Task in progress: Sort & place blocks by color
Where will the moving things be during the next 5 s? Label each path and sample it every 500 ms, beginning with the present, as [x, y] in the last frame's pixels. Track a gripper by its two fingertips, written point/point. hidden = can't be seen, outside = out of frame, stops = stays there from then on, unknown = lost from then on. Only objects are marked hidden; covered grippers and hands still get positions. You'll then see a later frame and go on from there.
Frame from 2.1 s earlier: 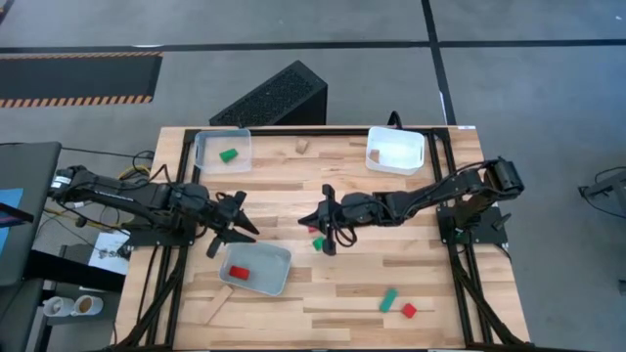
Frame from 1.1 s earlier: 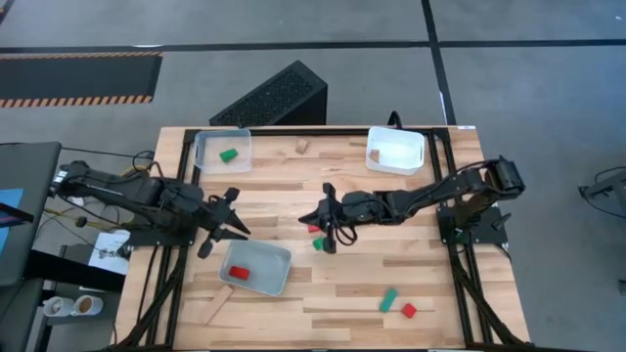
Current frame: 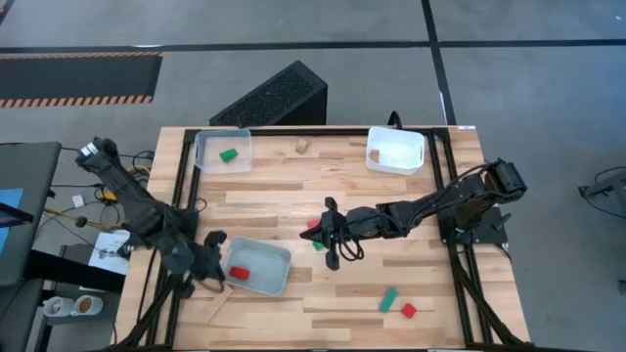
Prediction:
long wooden block: [216, 304] [216, 304] [216, 304] [216, 304] [216, 304] [216, 304] [218, 294] [225, 271] [244, 251] [264, 231] [278, 220]
robot's left gripper: [225, 280]/[225, 280] [197, 308]/[197, 308] [208, 301]/[208, 308] [211, 295]/[217, 309] [208, 293]/[218, 312] [209, 293]/[213, 305] [201, 303]/[201, 305] [224, 273]/[224, 275] [251, 251]/[251, 253] [271, 237]/[271, 239] [297, 219]/[296, 221]
robot's right gripper: [301, 238]/[301, 237] [300, 237]/[300, 236] [298, 233]/[298, 232] [298, 234]/[298, 234] [299, 235]/[299, 235] [299, 236]/[299, 235] [299, 237]/[299, 236] [298, 236]/[298, 235] [293, 218]/[293, 218] [293, 226]/[294, 210] [291, 213]/[295, 191]

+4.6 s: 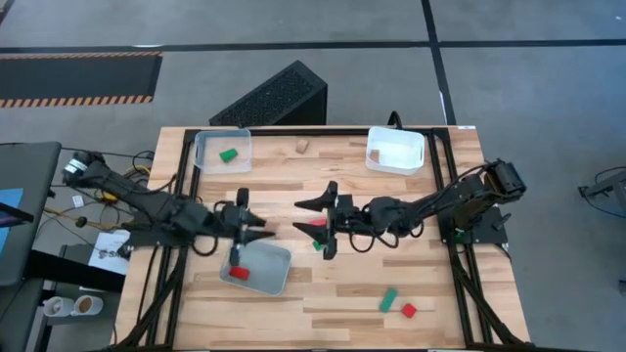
long wooden block: [268, 227] [281, 218] [293, 210] [319, 185] [353, 151] hidden hidden hidden [385, 154] stops
robot's left gripper: [275, 229]/[275, 231] [300, 215]/[300, 217] [303, 212]/[302, 215] [299, 195]/[298, 210] [292, 169]/[295, 187] [280, 153]/[283, 170] [274, 142]/[278, 158] [275, 143]/[278, 158] [284, 168]/[282, 187] [289, 202]/[283, 221] [287, 223]/[278, 242]
robot's right gripper: [293, 224]/[295, 204] [291, 211]/[294, 190] [291, 203]/[292, 197] [306, 171]/[308, 168] [345, 140]/[348, 138] [370, 135]/[373, 133] [383, 135]/[387, 133] [377, 144]/[391, 137] [366, 200]/[374, 190] [365, 279]/[374, 268] [397, 322]/[409, 313]

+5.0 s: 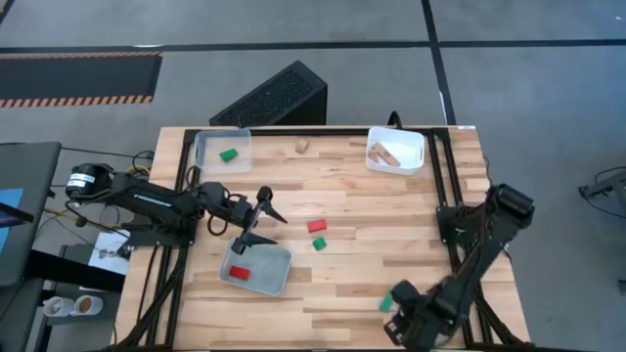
red cube: hidden hidden hidden hidden [348, 256] [288, 236] [270, 258] [259, 271] stops
robot's left gripper: [287, 223]/[278, 242] [287, 224]/[277, 243] [287, 225]/[278, 245] [287, 225]/[278, 245] [282, 220]/[272, 240] [262, 194]/[257, 214] [263, 193]/[260, 212] [272, 203]/[268, 221] [298, 209]/[297, 226] [315, 230]/[314, 247] [320, 233]/[319, 250]
robot's right gripper: [397, 322]/[409, 313] [404, 315]/[414, 304] [404, 313]/[414, 302] [409, 309]/[414, 303] [338, 253]/[343, 245] [280, 242]/[282, 232] [259, 269]/[259, 257] [278, 253]/[282, 237] [313, 241]/[320, 229] [328, 241]/[336, 229] [331, 240]/[339, 228]

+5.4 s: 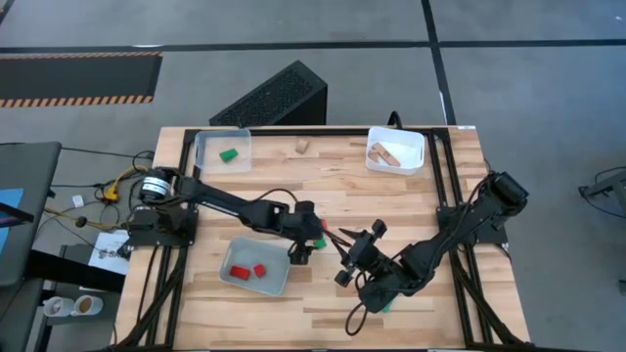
green cube: [319, 243] [319, 243] [319, 243] hidden hidden [259, 148] [243, 138] hidden hidden hidden [246, 152]
robot's left gripper: [319, 229]/[317, 247] [322, 235]/[319, 252] [321, 237]/[321, 254] [322, 239]/[322, 248] [327, 237]/[326, 244] [293, 175]/[295, 182] [235, 130]/[240, 134] [238, 141]/[244, 145] [253, 139]/[260, 146] [285, 169]/[286, 180] [302, 198]/[301, 216]
robot's right gripper: [331, 240]/[339, 229] [359, 258]/[369, 245] [357, 252]/[366, 239] [356, 251]/[366, 239] [357, 252]/[366, 239] [357, 251]/[367, 239] [353, 247]/[363, 235] [352, 248]/[362, 236] [352, 248]/[362, 235] [347, 243]/[357, 231] [345, 243]/[354, 231]

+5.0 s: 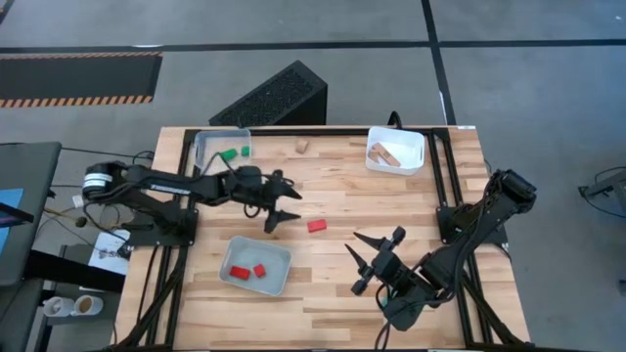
red rectangular block: [317, 225] [317, 225] [317, 225] [311, 225] [285, 228] [256, 265] [240, 277] stops
robot's left gripper: [302, 198]/[301, 216] [317, 217]/[315, 236] [314, 214]/[316, 231] [314, 221]/[314, 226] [280, 224]/[278, 230] [251, 261]/[245, 271] [267, 241]/[259, 261] [273, 232]/[265, 250] stops
robot's right gripper: [345, 243]/[354, 231] [345, 243]/[355, 231] [346, 244]/[356, 232] [346, 245]/[356, 233] [347, 246]/[356, 234] [341, 236]/[350, 224] [334, 238]/[343, 227] [331, 258]/[338, 248] [365, 285]/[375, 282] [382, 300]/[394, 299] [380, 301]/[396, 301]

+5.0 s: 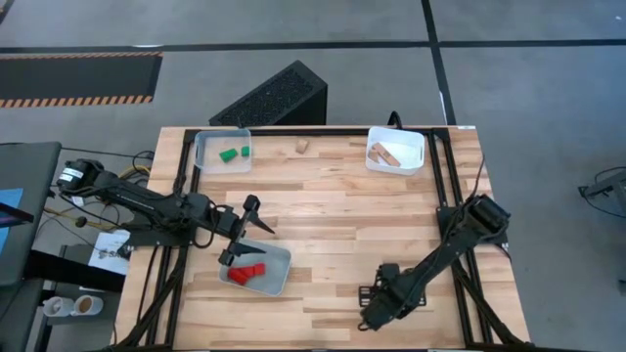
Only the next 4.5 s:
long green block: hidden hidden hidden hidden hidden [306, 195] [279, 178] [275, 184] hidden hidden
robot's left gripper: [275, 234]/[267, 252] [275, 234]/[267, 252] [275, 234]/[267, 252] [275, 234]/[267, 252] [274, 229]/[267, 247] [267, 178]/[270, 194] [266, 164]/[270, 183] [280, 173]/[279, 194] [280, 181]/[280, 185] [236, 149]/[239, 151]
robot's right gripper: [380, 300]/[396, 300] [382, 300]/[399, 301] [384, 305]/[401, 305] [377, 300]/[391, 299] [364, 273]/[369, 271] [301, 198]/[303, 194] [278, 180]/[279, 176] [276, 198]/[276, 193] [277, 197]/[280, 185] [283, 205]/[287, 190]

